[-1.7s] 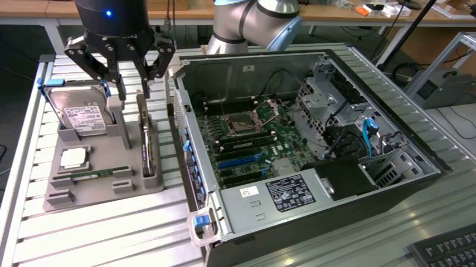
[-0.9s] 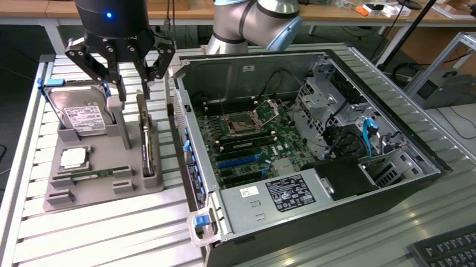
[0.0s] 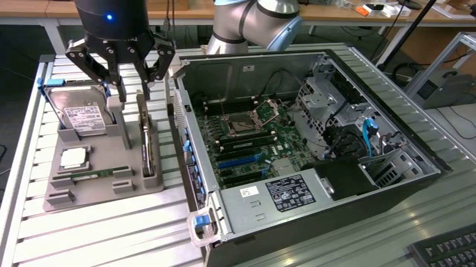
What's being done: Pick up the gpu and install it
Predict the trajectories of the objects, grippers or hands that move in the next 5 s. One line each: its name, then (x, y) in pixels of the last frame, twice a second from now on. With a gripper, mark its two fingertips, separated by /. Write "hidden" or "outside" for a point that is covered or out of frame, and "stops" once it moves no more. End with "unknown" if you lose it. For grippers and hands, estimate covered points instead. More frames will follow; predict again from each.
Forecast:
gripper: (146, 96)/(125, 97) (146, 96)/(125, 98) (146, 97)/(125, 98) (146, 97)/(125, 99) (146, 98)/(125, 99) (146, 100)/(126, 101) (147, 105)/(127, 107) (147, 106)/(127, 108) (147, 108)/(128, 109) (148, 112)/(129, 113) (148, 113)/(129, 115)

